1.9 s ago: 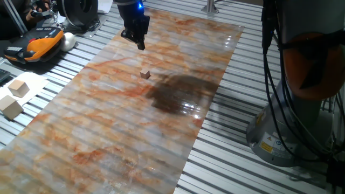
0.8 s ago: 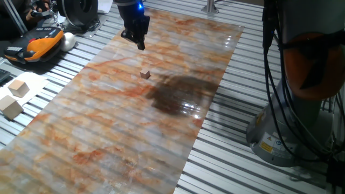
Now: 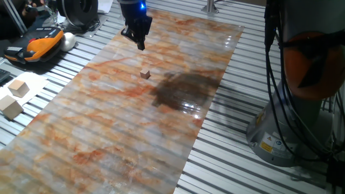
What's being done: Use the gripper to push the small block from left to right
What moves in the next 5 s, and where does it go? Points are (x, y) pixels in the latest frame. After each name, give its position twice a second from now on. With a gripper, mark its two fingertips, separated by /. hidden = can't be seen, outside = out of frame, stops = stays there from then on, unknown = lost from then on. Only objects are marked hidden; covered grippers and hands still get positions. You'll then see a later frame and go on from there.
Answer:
gripper: (142, 48)/(142, 48) (142, 48)/(142, 48) (142, 48)/(142, 48) (142, 48)/(142, 48) (137, 42)/(137, 42) (130, 44)/(130, 44) (134, 48)/(134, 48) (142, 56)/(142, 56) (146, 58)/(146, 58) (151, 56)/(151, 56) (151, 57)/(151, 57)

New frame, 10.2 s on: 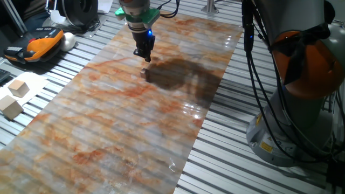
small wooden block: (145, 74) (145, 74) (145, 74) (145, 74) (145, 74) (145, 74) (144, 75) (143, 76) (142, 78) (141, 79) (140, 80)
gripper: (148, 60)/(148, 60) (148, 61)/(148, 61) (147, 62)/(147, 62) (148, 65)/(148, 65) (147, 66)/(147, 66) (147, 68)/(147, 68) (145, 70)/(145, 70) (145, 71)/(145, 71) (144, 72)/(144, 72) (143, 74)/(143, 74) (142, 76)/(142, 76)

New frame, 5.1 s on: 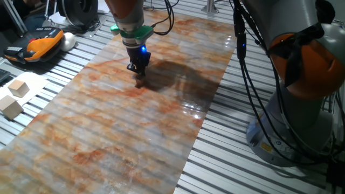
small wooden block: (140, 81) (140, 83) (139, 85) (137, 86) (134, 88) (132, 91) (130, 93) (127, 96) (125, 99) (123, 101) (120, 104)
gripper: (142, 76)/(142, 76) (142, 79)/(142, 79) (142, 81)/(142, 81) (139, 82)/(139, 82) (137, 83)/(137, 83) (136, 85)/(136, 85) (134, 87)/(134, 87) (131, 90)/(131, 90) (130, 93)/(130, 93) (127, 95)/(127, 95) (124, 99)/(124, 99)

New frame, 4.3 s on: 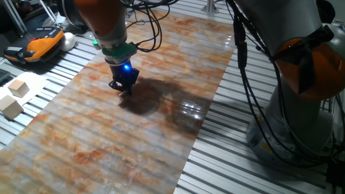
small wooden block: (124, 100) (121, 103) (118, 106) (114, 110) (110, 113) (108, 115) (105, 116) (102, 118) (101, 119) (101, 115) (101, 115)
gripper: (129, 94)/(129, 94) (126, 97)/(126, 97) (123, 99)/(123, 99) (120, 103)/(120, 103) (115, 107)/(115, 107) (113, 109)/(113, 109) (108, 113)/(108, 113) (107, 114)/(107, 114) (108, 107)/(108, 107) (113, 90)/(113, 90) (120, 76)/(120, 76)

